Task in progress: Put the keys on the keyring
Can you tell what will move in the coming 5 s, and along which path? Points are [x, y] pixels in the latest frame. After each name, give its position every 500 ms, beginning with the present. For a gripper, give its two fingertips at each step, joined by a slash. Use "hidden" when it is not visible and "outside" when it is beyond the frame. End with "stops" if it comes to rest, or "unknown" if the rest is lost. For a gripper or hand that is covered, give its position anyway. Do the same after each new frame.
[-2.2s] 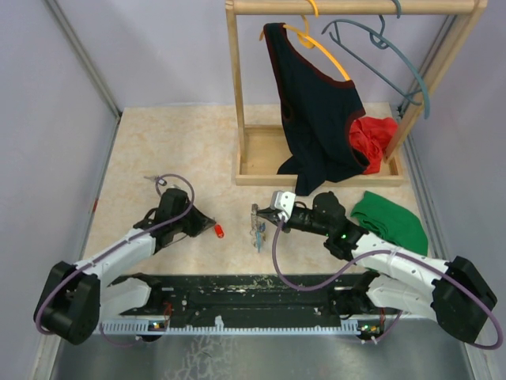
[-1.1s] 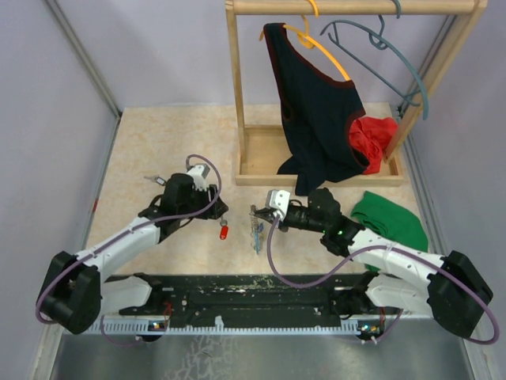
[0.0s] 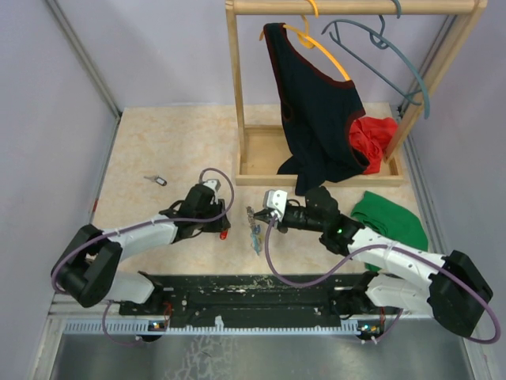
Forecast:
key with red tag: [224, 232] [244, 221] hidden hidden hidden hidden hidden hidden hidden [262, 216] [262, 217]
keyring with chain and blue tag: [255, 230] [257, 233] [257, 234] [255, 234] [251, 234] [250, 234] [251, 234] [250, 234] [248, 232] [243, 226] [239, 220]
robot's left gripper: [221, 224]/[229, 225] [236, 218]/[236, 218] [249, 211]/[252, 211] [231, 194]/[240, 201] [234, 194]/[241, 207] [242, 205]/[245, 215] [245, 214]/[246, 219] [246, 217]/[246, 219] [244, 215]/[244, 215] [236, 207]/[236, 207] [227, 200]/[227, 200]
robot's right gripper: [253, 216]/[253, 215] [255, 217]/[255, 216] [256, 218]/[256, 217] [253, 219]/[253, 218] [250, 215]/[250, 215] [250, 217]/[250, 216] [249, 217]/[249, 217] [248, 218]/[248, 217] [248, 218]/[248, 215] [258, 203]/[261, 197] [259, 203]/[263, 198]

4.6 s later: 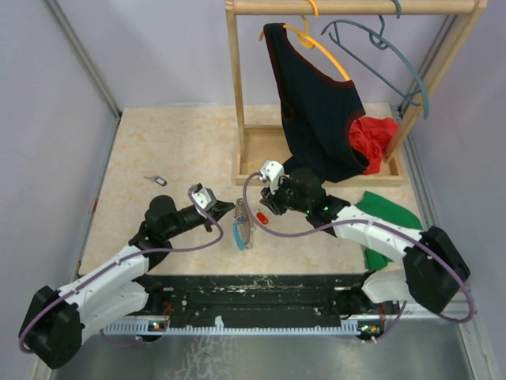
key with red tag: [262, 216] [262, 217] [262, 217] [262, 218] [265, 220] [269, 223] stops
keyring with chain and blue tag: [242, 225] [237, 219] [234, 216] stops
robot's left gripper: [234, 205]/[234, 205] [226, 199]/[226, 199] stops
robot's right gripper: [261, 200]/[265, 195] [258, 204]/[262, 199] [257, 208]/[261, 204] [254, 210]/[257, 206] [274, 218]/[278, 215] [272, 216]/[279, 211] [269, 215]/[275, 212] [272, 217]/[277, 214] stops

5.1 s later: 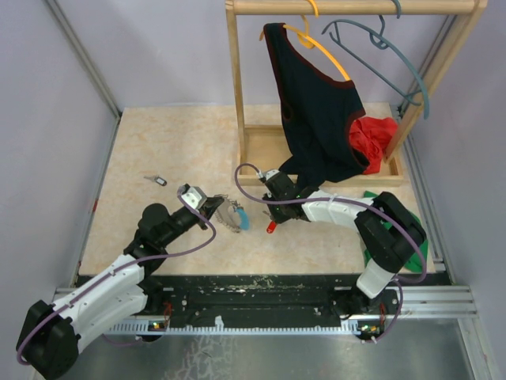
key with red tag: [271, 225] hidden hidden hidden hidden [288, 240] [293, 237] [293, 241] hidden hidden [295, 221]
robot's right gripper: [274, 218]/[275, 218] [286, 208]/[286, 208] [302, 207]/[303, 207] [286, 227]/[287, 226] [275, 231]/[284, 226] [276, 231]/[285, 224] [298, 228]/[309, 224] [296, 236]/[307, 233] [288, 243]/[299, 240] [279, 226]/[289, 222] [298, 225]/[306, 223]

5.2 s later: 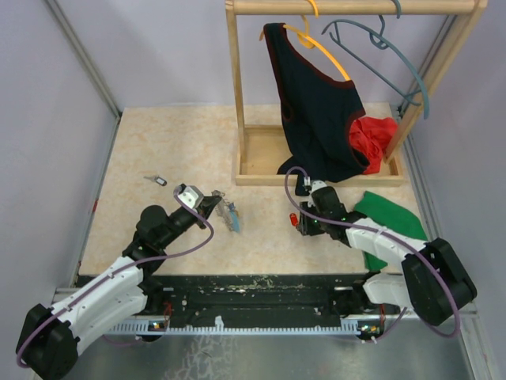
key with red tag: [295, 221] [295, 222] [295, 222] [295, 222] [295, 222] [296, 220] [303, 219] [299, 218] [288, 214] [282, 213] hidden
robot's right gripper: [299, 227]/[305, 226] [299, 221]/[303, 220] [298, 223]/[302, 223] [295, 223]/[299, 223] [295, 225]/[298, 224] [299, 224]/[299, 224] [306, 215]/[306, 215] [298, 217]/[299, 217] [279, 213]/[279, 213] stops

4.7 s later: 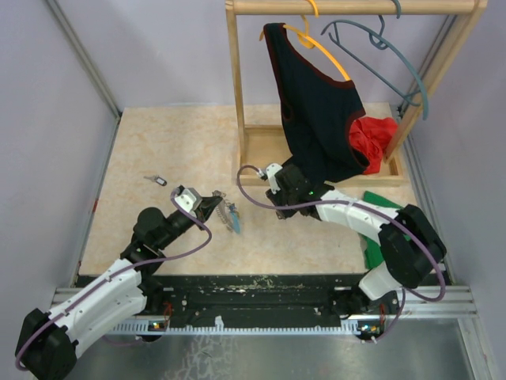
key with red tag: [281, 215] hidden hidden hidden [270, 210] [266, 207] [259, 207] [251, 210] [246, 213] [245, 216] [244, 218]
keyring with chain and blue tag: [228, 213] [228, 213] [228, 213] [228, 213] [230, 215] [234, 219] [237, 222] [239, 224] stops
robot's left gripper: [222, 197]/[222, 197] [222, 198]/[222, 198] [222, 198]/[222, 198] [222, 198]/[222, 198] [223, 199]/[223, 199] [230, 206]/[230, 206] [231, 209]/[231, 209] [234, 213]/[234, 213] stops
robot's right gripper: [278, 211]/[283, 207] [278, 214]/[281, 212] [275, 211]/[278, 209] [276, 212]/[277, 212] [277, 213]/[277, 213] [264, 201]/[264, 200] [258, 203]/[259, 202] [251, 209]/[251, 208] [244, 213]/[244, 212] stops

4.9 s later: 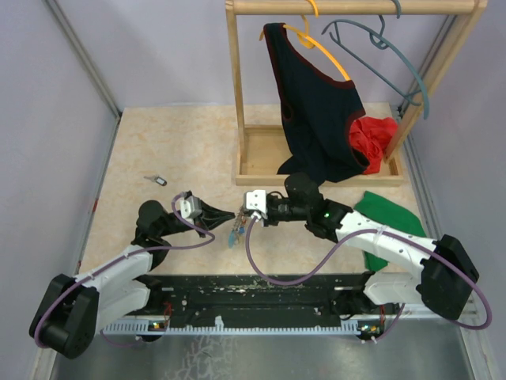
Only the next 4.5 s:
robot's left gripper: [234, 215]/[234, 215] [235, 215]/[235, 215] [236, 216]/[236, 216] [235, 214]/[235, 214] [234, 210]/[234, 210] [235, 206]/[235, 206] [230, 202]/[232, 205] [234, 198]/[237, 206] [236, 202]/[238, 211] [240, 208]/[241, 212]

